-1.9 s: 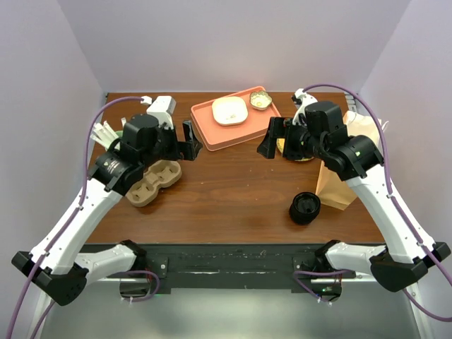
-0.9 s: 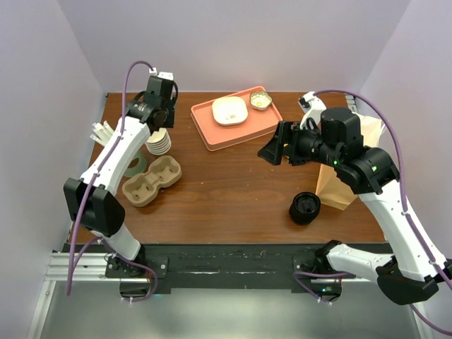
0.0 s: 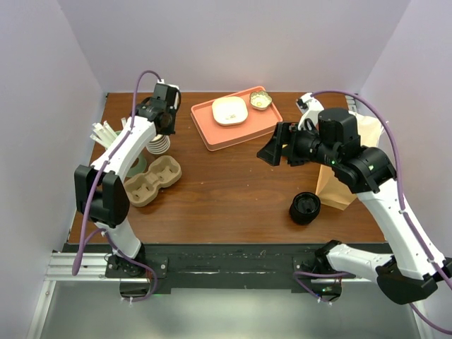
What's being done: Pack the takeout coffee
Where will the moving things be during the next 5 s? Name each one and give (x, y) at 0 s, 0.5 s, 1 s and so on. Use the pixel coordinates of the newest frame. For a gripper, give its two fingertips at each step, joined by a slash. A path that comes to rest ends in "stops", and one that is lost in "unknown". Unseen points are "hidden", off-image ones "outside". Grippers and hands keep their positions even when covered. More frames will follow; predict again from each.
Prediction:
paper coffee cup: (156, 137) (155, 135) (154, 133) (179, 145) (204, 158) (222, 181) stops
robot's left gripper: (164, 131)/(164, 131) (162, 130)/(162, 130) (161, 128)/(161, 128) (163, 113)/(163, 113) (204, 135)/(204, 135) (234, 181)/(234, 181) (229, 171)/(249, 182) (203, 174)/(227, 183) (200, 171)/(224, 180) stops
robot's right gripper: (259, 153)/(279, 151) (257, 154)/(277, 152) (255, 153)/(275, 151) (254, 152)/(274, 151) (270, 140)/(293, 143) (281, 146)/(304, 151) (292, 166)/(308, 170) (292, 197)/(304, 199) (290, 202)/(298, 203) (294, 203)/(296, 203) (295, 198)/(296, 198)

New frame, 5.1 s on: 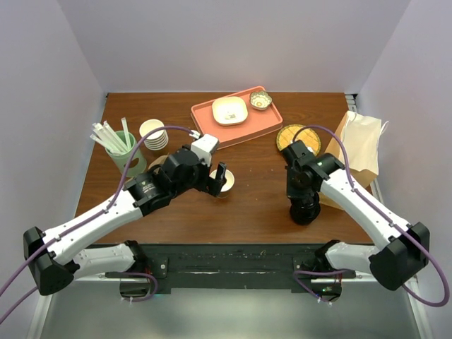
black cup lid: (306, 203) (308, 202) (308, 203) (309, 204) (305, 206) (294, 211) (282, 224) (283, 228) (283, 227) (282, 224) (273, 199)
black cup lid: (307, 203) (309, 201) (308, 202) (310, 203) (305, 206) (295, 210) (282, 224) (283, 228) (283, 227) (282, 224) (274, 199)
robot's left gripper: (203, 167)/(225, 180) (207, 161)/(226, 179) (206, 163)/(225, 182) (206, 163)/(225, 182) (207, 164)/(225, 183) (213, 168)/(229, 186) (239, 174)/(252, 188) (225, 173)/(240, 186) (208, 168)/(226, 180) (202, 168)/(221, 180) (213, 172)/(230, 182)
robot's right gripper: (291, 197)/(293, 197) (295, 199)/(297, 199) (295, 202)/(298, 202) (297, 198)/(300, 198) (300, 201)/(301, 201) (302, 198)/(303, 198) (295, 199)/(300, 200) (284, 213)/(290, 214) (269, 225)/(277, 226) (270, 225)/(272, 225) (262, 196)/(263, 196)

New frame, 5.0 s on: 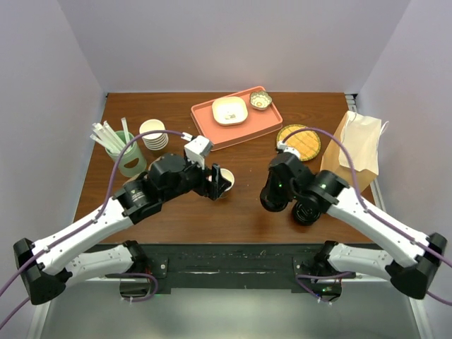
black cup lid: (273, 199) (274, 189) (276, 189) (276, 189) (276, 190) (273, 191) (266, 199) (260, 208) stops
black cup lid: (274, 198) (275, 189) (276, 189) (277, 189) (277, 190) (279, 193) (282, 197) (291, 201) (301, 204) (304, 206) (306, 208)
robot's left gripper: (213, 172)/(230, 182) (241, 178)/(253, 188) (251, 184)/(260, 193) (257, 185)/(265, 194) (259, 187)/(265, 193) (264, 194)/(266, 196) (266, 195)/(266, 195) (261, 197)/(261, 197) (243, 197)/(244, 197) (234, 193)/(236, 194) (225, 190)/(233, 195)
robot's right gripper: (262, 196)/(263, 196) (263, 185)/(264, 185) (268, 183)/(268, 183) (269, 184)/(269, 184) (268, 184)/(268, 184) (270, 188)/(270, 189) (272, 190)/(272, 191) (285, 193)/(285, 193) (297, 199)/(298, 200) (296, 203)/(298, 204) (292, 197)/(299, 199)

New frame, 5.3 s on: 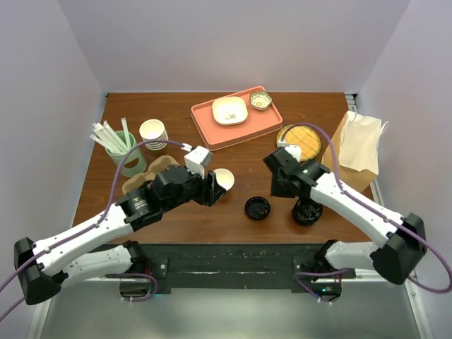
black cup lid: (257, 208) (257, 208) (257, 209) (236, 204) (227, 219) (223, 220) (229, 198) (229, 173) (229, 162) stops
robot's left gripper: (214, 183)/(225, 189) (188, 170)/(202, 175) (180, 170)/(195, 175) (204, 186)/(211, 202) (218, 205)/(216, 223) (221, 213)/(218, 224) (224, 198)/(225, 204) (220, 168)/(224, 170) (225, 162)/(228, 162) stops
robot's right gripper: (274, 192)/(281, 193) (243, 212)/(250, 209) (248, 213)/(249, 213) (226, 211)/(226, 211) (220, 228)/(220, 227) (217, 227)/(217, 227) (219, 177)/(229, 172) (251, 165)/(259, 164) (239, 165)/(248, 164) stops

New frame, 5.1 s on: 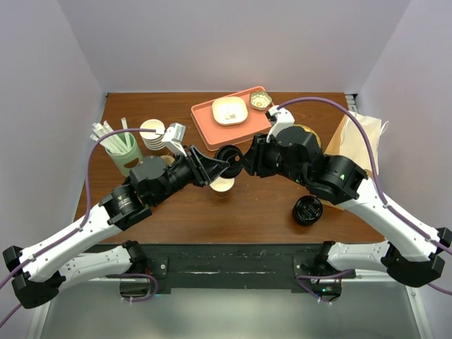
black cup lid: (229, 162) (228, 161) (227, 161) (220, 178) (221, 177) (221, 180) stops
robot's left gripper: (224, 162)/(228, 163) (224, 163)/(228, 164) (216, 164)/(230, 167) (182, 163)/(199, 163) (181, 178)/(195, 177) (185, 182)/(197, 180) (192, 180)/(203, 179) (195, 181)/(205, 180) stops
robot's right gripper: (240, 160)/(247, 159) (238, 159)/(243, 158) (240, 159)/(240, 159) (231, 174)/(231, 174) (230, 172)/(230, 172) (231, 174)/(231, 174) (228, 176)/(232, 175) (225, 172)/(239, 170) (219, 176)/(233, 173) (223, 180)/(233, 178) (223, 180)/(230, 179)

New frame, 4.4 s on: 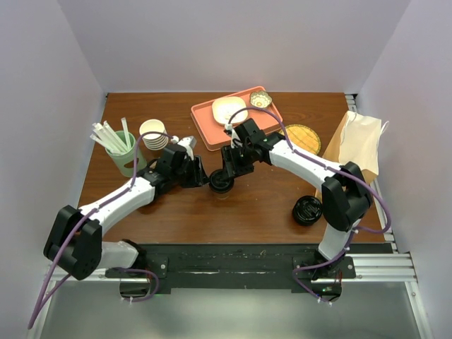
paper coffee cup: (221, 184) (220, 185) (219, 186) (221, 185) (222, 185) (223, 184) (223, 184) (224, 183) (227, 181) (229, 181) (231, 181)
black cup lid: (221, 181) (220, 182) (218, 183) (220, 182) (222, 181) (223, 181) (223, 180) (224, 180) (227, 178) (229, 177) (231, 178)
robot's left gripper: (200, 181)/(208, 180) (198, 180)/(207, 180) (202, 173)/(212, 174) (207, 177)/(215, 178) (211, 176)/(218, 177) (211, 176)/(218, 177) (212, 176)/(218, 177) (214, 175)/(220, 176) (216, 174)/(222, 176) (219, 172)/(226, 175) (222, 173)/(228, 176)
robot's right gripper: (223, 179)/(233, 177) (223, 180)/(230, 179) (223, 181)/(229, 179) (222, 181)/(230, 179) (229, 180)/(235, 179) (232, 178)/(241, 178) (235, 182)/(240, 183) (235, 184)/(238, 184) (238, 184)/(240, 184) (242, 163)/(246, 163) (243, 168)/(247, 168)

